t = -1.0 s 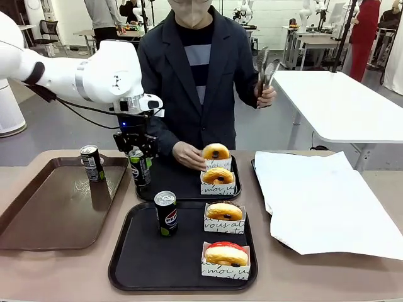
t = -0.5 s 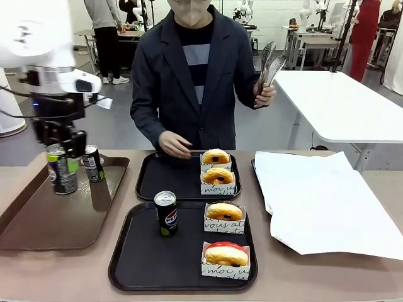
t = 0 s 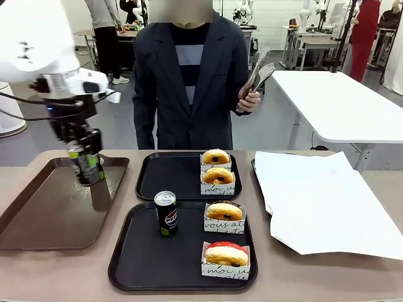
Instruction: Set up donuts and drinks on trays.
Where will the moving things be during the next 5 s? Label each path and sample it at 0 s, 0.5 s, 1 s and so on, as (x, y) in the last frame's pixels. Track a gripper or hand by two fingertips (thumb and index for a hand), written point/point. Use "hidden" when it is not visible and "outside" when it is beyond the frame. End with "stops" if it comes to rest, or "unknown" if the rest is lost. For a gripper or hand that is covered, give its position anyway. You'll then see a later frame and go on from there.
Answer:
black and green Pepsi can: (84, 163) (140, 151) (150, 162) (151, 165) stops
human hand on the right: (244, 90)/(248, 94) (234, 88)/(239, 93) (232, 89)/(237, 96) (239, 92)/(242, 100) (246, 94)/(248, 104) (246, 94)/(248, 104) (245, 94)/(247, 104) (244, 95)/(246, 105) (243, 96)/(245, 106) stops
robot's left gripper: (94, 163)/(79, 156) (149, 151)/(136, 146) (159, 162)/(146, 158) (160, 167)/(144, 162) (162, 166)/(142, 160) (162, 154)/(140, 148) (159, 156)/(134, 151) (159, 155)/(136, 149) (123, 133)/(96, 132) (79, 126)/(50, 132) (81, 125)/(51, 131)

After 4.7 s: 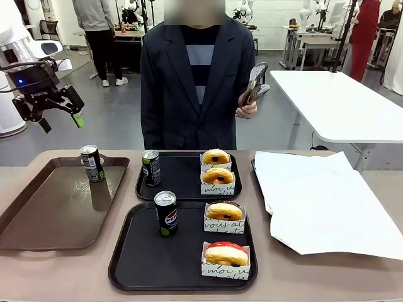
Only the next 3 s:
robot's left gripper: (80, 126)/(51, 131) (74, 121)/(48, 134) (43, 131)/(32, 155) (24, 138)/(24, 167) (10, 140)/(11, 167) stops

